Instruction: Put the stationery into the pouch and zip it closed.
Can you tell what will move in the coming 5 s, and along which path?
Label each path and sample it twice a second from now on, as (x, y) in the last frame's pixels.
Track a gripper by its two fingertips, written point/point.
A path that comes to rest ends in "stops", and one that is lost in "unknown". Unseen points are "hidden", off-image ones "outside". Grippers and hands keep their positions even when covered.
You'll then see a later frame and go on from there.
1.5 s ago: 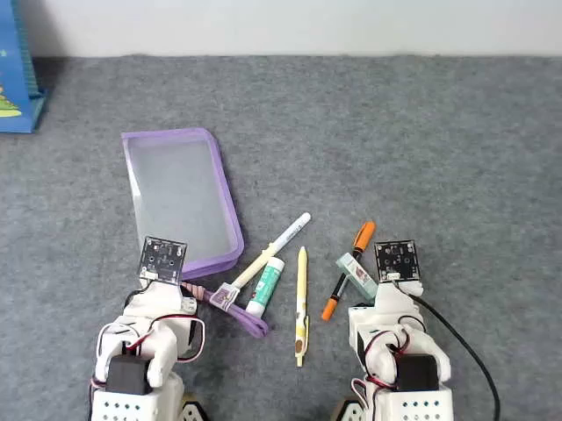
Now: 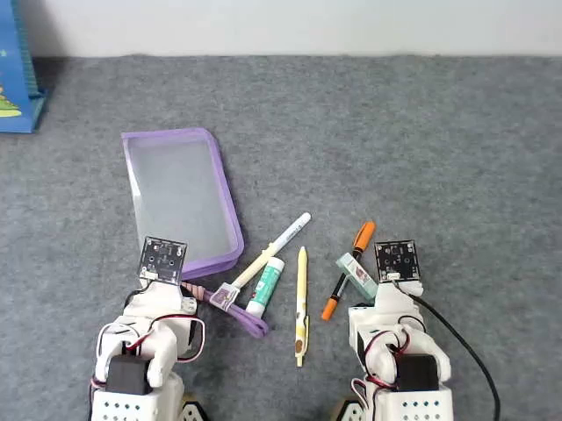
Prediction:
purple-trimmed mesh zipper pouch: (182, 205) (182, 205) (182, 205) (182, 205) (182, 205) (182, 205) (182, 205) (182, 205) (182, 205) (189, 208) (194, 209)
left gripper: (169, 293)/(177, 295) (135, 302)/(143, 301) (102, 310)/(109, 308) (69, 319)/(76, 315) (70, 319)/(77, 315) (71, 318)/(78, 314) (72, 318)/(79, 314) (72, 318)/(79, 314) (72, 318)/(79, 314) (81, 313)/(88, 310) (85, 311)/(93, 309)
right gripper: (378, 296)/(386, 296) (378, 296)/(387, 296) (379, 296)/(388, 296) (379, 296)/(388, 296) (339, 299)/(352, 290) (298, 301)/(315, 283) (264, 306)/(283, 280) (240, 313)/(258, 284) (237, 310)/(243, 303) (270, 290)/(276, 283) (271, 287)/(281, 274)

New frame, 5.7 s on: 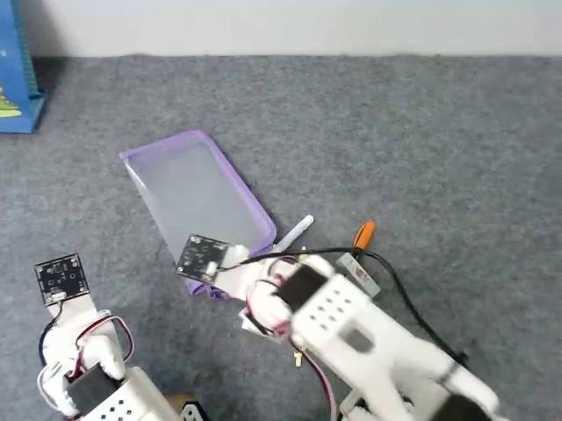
purple-trimmed mesh zipper pouch: (199, 209) (199, 209) (199, 209) (199, 209) (200, 202) (201, 196) (203, 194) (227, 202) (258, 213) (288, 225) (291, 223)
left gripper: (86, 311)/(94, 309) (86, 311)/(94, 309) (86, 311)/(94, 309) (86, 311)/(94, 309) (104, 298)/(117, 296) (129, 280)/(157, 277) (150, 263)/(199, 260) (153, 258)/(195, 256) (151, 257)/(179, 255) (150, 255)/(163, 254) (153, 255)/(195, 257)
right gripper: (244, 298)/(263, 272) (226, 298)/(244, 271) (227, 294)/(237, 280) (229, 292)/(236, 284) (229, 280)/(235, 273) (228, 269)/(234, 262) (228, 263)/(234, 256) (234, 266)/(240, 259) (240, 273)/(246, 266) (247, 279)/(253, 272) (261, 275)/(267, 268)

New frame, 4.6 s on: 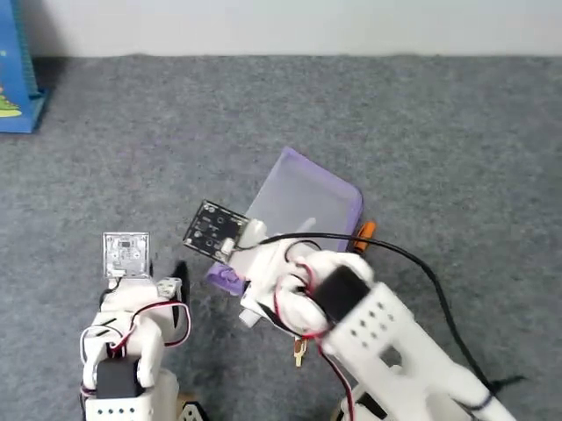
purple-trimmed mesh zipper pouch: (289, 225) (292, 223) (294, 222) (295, 221) (300, 215) (302, 213) (297, 212) (284, 212) (280, 210) (276, 208) (267, 214)
left gripper: (151, 261)/(183, 261) (153, 254)/(198, 257) (159, 249)/(214, 256) (177, 253)/(231, 267) (187, 250)/(234, 262) (201, 246)/(234, 255) (206, 242)/(229, 249) (197, 240)/(211, 241) (193, 236)/(221, 243) (190, 232)/(231, 245) (189, 231)/(216, 241)
right gripper: (251, 280)/(257, 273) (263, 273)/(269, 266) (272, 268)/(278, 261) (272, 268)/(278, 261) (272, 268)/(278, 261) (270, 269)/(276, 262) (269, 270)/(276, 263) (280, 270)/(286, 263) (298, 272)/(304, 265) (315, 273)/(321, 266) (321, 279)/(327, 272)

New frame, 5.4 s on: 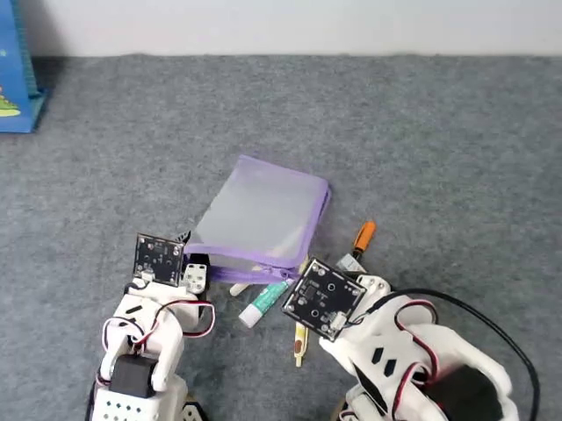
purple-trimmed mesh zipper pouch: (258, 221) (226, 225) (220, 230) (215, 236) (212, 237) (212, 237) (212, 237) (206, 236) (203, 234) (207, 232) (209, 230)
mint green eraser: (358, 275) hidden hidden (358, 275) (357, 275) (352, 274) hidden hidden hidden (275, 229) (244, 234)
left gripper: (190, 232)/(198, 237) (162, 241)/(171, 244) (156, 243)/(165, 246) (150, 246)/(159, 249) (148, 244)/(156, 247) (148, 244)/(157, 247) (148, 245)/(157, 247) (141, 236)/(150, 239) (135, 225)/(144, 229) (139, 222)/(148, 226) (141, 221)/(150, 224)
right gripper: (322, 285)/(328, 278) (324, 253)/(330, 247) (329, 258)/(349, 246) (335, 263)/(368, 246) (333, 270)/(362, 253) (336, 270)/(354, 258) (331, 264)/(344, 254) (319, 254)/(332, 244) (296, 237)/(313, 224) (255, 224)/(276, 208) (223, 229)/(243, 212)

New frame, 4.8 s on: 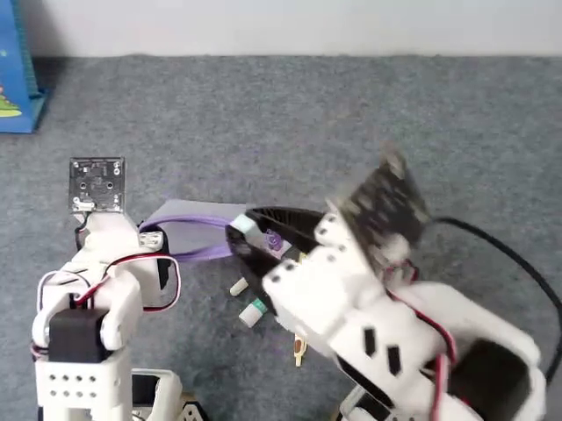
mint green eraser: (250, 235) (233, 232) (217, 229) (202, 221) (206, 222) (205, 233) stops
orange and black marker: hidden hidden (347, 270) (347, 270) (347, 270) (347, 270) (347, 270) (347, 270) (347, 270) (347, 272) (337, 280)
right gripper: (228, 229)/(249, 212) (216, 228)/(234, 211) (203, 227)/(220, 210) (189, 219)/(204, 203) (201, 215)/(229, 188) (214, 218)/(245, 194) (307, 182)/(343, 174) (330, 207)/(370, 203) (346, 228)/(384, 227) (351, 235)/(374, 237) (339, 235)/(354, 236)

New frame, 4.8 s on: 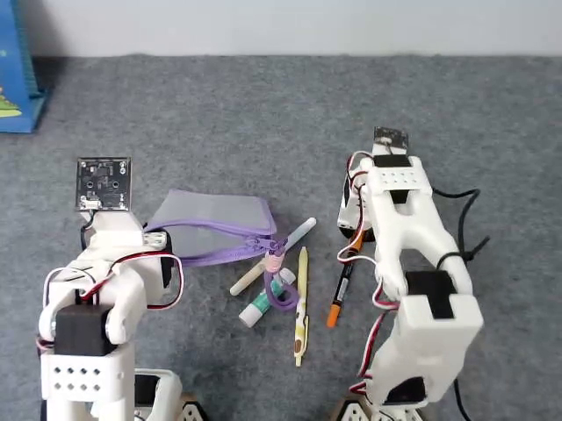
purple-trimmed mesh zipper pouch: (211, 226) (211, 226) (211, 227) (211, 227) (212, 228) (212, 228) (212, 227) (203, 227) (191, 227) stops
orange and black marker: (346, 275) (324, 288) (285, 264) (245, 233) (212, 212) (209, 231) hidden hidden hidden hidden hidden
left gripper: (146, 223)/(155, 226) (146, 223)/(155, 226) (146, 223)/(155, 227) (147, 224)/(156, 227) (148, 225)/(156, 228) (148, 225)/(157, 228) (148, 225)/(157, 228) (137, 226)/(146, 229) (123, 228)/(133, 230) stops
right gripper: (352, 235)/(366, 238) (319, 234)/(335, 235) (272, 214)/(295, 207) (227, 191)/(256, 178) (198, 191)/(226, 174) (195, 236)/(211, 215) (201, 246)/(221, 216) (251, 235)/(276, 214) (299, 239)/(327, 235) (299, 264)/(327, 262) (302, 266)/(318, 267)

